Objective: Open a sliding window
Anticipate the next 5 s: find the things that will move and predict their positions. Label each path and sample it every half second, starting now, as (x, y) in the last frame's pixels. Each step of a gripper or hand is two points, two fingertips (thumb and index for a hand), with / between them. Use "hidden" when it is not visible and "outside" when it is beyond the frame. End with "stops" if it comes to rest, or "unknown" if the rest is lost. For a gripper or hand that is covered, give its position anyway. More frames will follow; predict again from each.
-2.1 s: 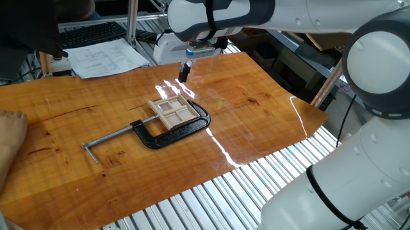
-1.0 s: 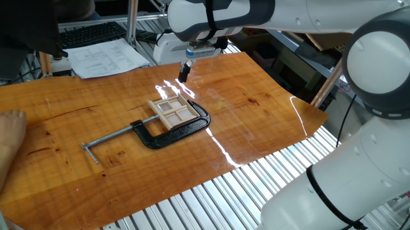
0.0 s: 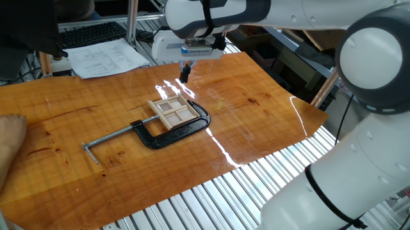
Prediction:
small wooden sliding window: (174, 112) (174, 112) (174, 112) (174, 112) (174, 112) (174, 112) (168, 111) stops
robot gripper: (181, 82)/(185, 82) (184, 82)/(188, 83) (187, 83)/(191, 83) (187, 84)/(191, 84) (187, 85)/(191, 85) (187, 84)/(191, 84) (187, 87)/(190, 88) (185, 93)/(188, 94) (182, 96)/(185, 97) (179, 98)/(182, 99) (176, 102)/(179, 102)
human hand on the left: (2, 118)/(13, 116) (2, 118)/(13, 116) (2, 118)/(13, 116) (5, 120)/(18, 116) (20, 124)/(36, 120) (65, 136)/(83, 136) (83, 150)/(100, 156) (88, 156)/(110, 161) (88, 155)/(109, 160) (81, 150)/(101, 153) (67, 139)/(84, 138)

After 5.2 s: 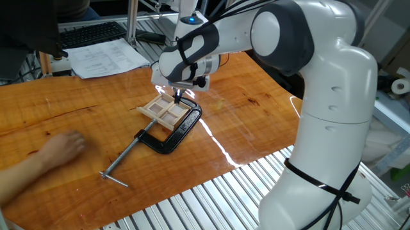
robot gripper: (176, 103)/(178, 103) (175, 105)/(178, 105) (174, 107)/(177, 107) (174, 108)/(177, 109) (175, 110)/(177, 111) (175, 111)/(177, 112) (174, 113)/(177, 113) (174, 113)/(177, 114) (173, 114)/(176, 115) (171, 116)/(174, 116) (170, 116)/(172, 117)
human hand on the left: (61, 135)/(77, 132) (50, 129)/(62, 126) (43, 126)/(53, 123) stops

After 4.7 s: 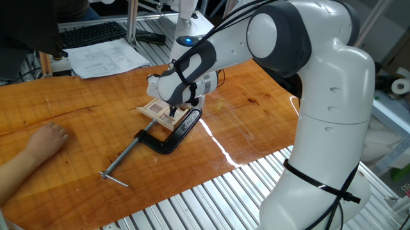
robot gripper: (170, 116)/(173, 117) (169, 116)/(172, 116) (169, 115)/(172, 116) (169, 114)/(172, 115) (171, 113)/(174, 114) (175, 111)/(178, 111) (177, 109)/(180, 110) (177, 110)/(180, 111) (176, 112)/(179, 113) (174, 115)/(177, 116) (172, 116)/(175, 117)
human hand on the left: (42, 127)/(53, 123) (42, 127)/(53, 124) (42, 128)/(52, 124) (40, 128)/(50, 124) (36, 126)/(46, 121) (31, 123)/(42, 119) stops

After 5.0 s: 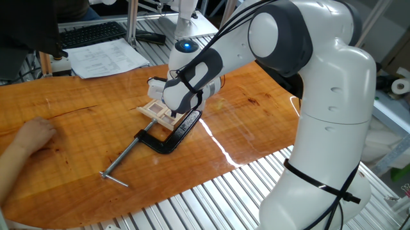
robot gripper: (172, 116)/(175, 117) (171, 116)/(174, 117) (170, 117)/(173, 118) (169, 119)/(172, 119) (169, 118)/(171, 119) (169, 115)/(172, 116) (170, 112)/(173, 113) (171, 110)/(174, 110) (174, 108)/(176, 109) (176, 106)/(179, 107) (178, 108)/(180, 108)

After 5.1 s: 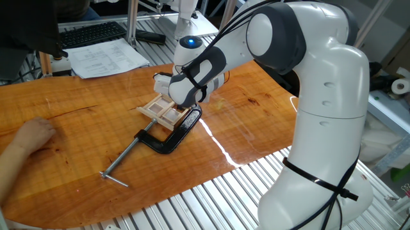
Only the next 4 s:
robot gripper: (178, 108)/(181, 109) (178, 111)/(180, 111) (176, 113)/(178, 113) (176, 114)/(178, 114) (176, 113)/(178, 113) (177, 110)/(180, 111) (179, 105)/(182, 105) (182, 101)/(185, 102) (184, 100)/(187, 101)
human hand on the left: (28, 122)/(40, 118) (28, 122)/(40, 118) (28, 122)/(40, 118) (28, 122)/(40, 118) (27, 122)/(39, 118) (24, 123)/(36, 118) (20, 134)/(32, 132) (2, 173)/(11, 174) (1, 181)/(10, 181)

